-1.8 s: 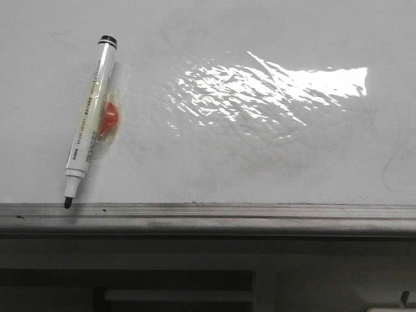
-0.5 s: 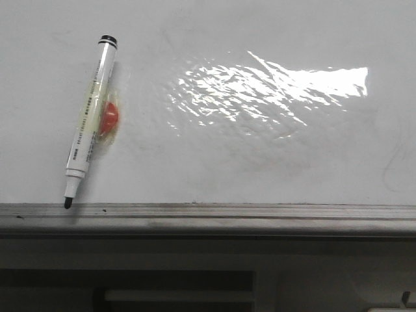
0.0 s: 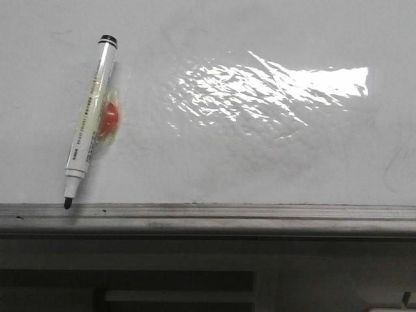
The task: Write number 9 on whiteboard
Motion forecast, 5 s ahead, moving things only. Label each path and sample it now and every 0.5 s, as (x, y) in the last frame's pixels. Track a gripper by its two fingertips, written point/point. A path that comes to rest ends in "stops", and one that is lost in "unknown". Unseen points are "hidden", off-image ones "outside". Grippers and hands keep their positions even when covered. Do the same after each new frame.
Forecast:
white marker with taped red magnet: (90, 118) (90, 118) (90, 118) (90, 118) (91, 118) (92, 118) (109, 117) (166, 123) (187, 132) (186, 136) (206, 104)
left gripper: outside outside outside outside outside outside (104, 166)/(91, 159) (141, 188)/(129, 164) (161, 200)/(149, 167) (164, 203)/(152, 167) (135, 151)/(122, 122)
right gripper: outside outside outside outside outside outside outside (303, 94)/(315, 75) (252, 112)/(267, 94) (210, 112)/(228, 105) (226, 76)/(246, 76)

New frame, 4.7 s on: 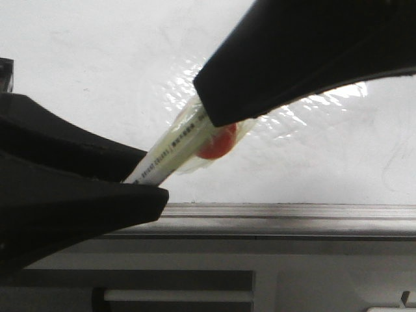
white marker with taped red magnet: (185, 135) (220, 83) (255, 31) (222, 66) (225, 59) (246, 74) (232, 90) (194, 89) (161, 86) (146, 76) (131, 66)
left gripper: (164, 203)/(151, 167) (115, 115)/(103, 91) (67, 28)/(55, 15) (57, 9)/(46, 0) (57, 10)/(46, 0) (58, 12)/(46, 0) (80, 40)/(67, 24) (117, 86)/(104, 63) (146, 123)/(131, 96) (139, 121)/(122, 97) (133, 119)/(113, 98)
right gripper: (204, 104)/(224, 104) (241, 57)/(261, 57) (278, 10)/(297, 10) (227, 40)/(251, 43) (227, 27)/(252, 31) (248, 45)/(272, 47) (235, 60)/(264, 64) (198, 50)/(235, 59) (172, 44)/(202, 52) (191, 52)/(155, 34) (211, 60)/(109, 16)

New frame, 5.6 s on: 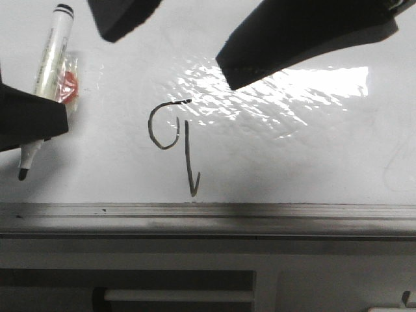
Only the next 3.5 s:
white marker with taped red magnet: (48, 88) (68, 121) (86, 119) (87, 116) stops
left gripper: (67, 118)/(51, 109) (87, 148)/(70, 139) (107, 148)/(90, 140) (105, 98)/(66, 122) (46, 1)/(20, 31) outside outside outside
right gripper: (224, 75)/(107, 34) (225, 75)/(109, 36) (228, 80)/(110, 40) (223, 73)/(159, 53) (242, 109)/(254, 109) (375, 130)/(387, 130) outside outside

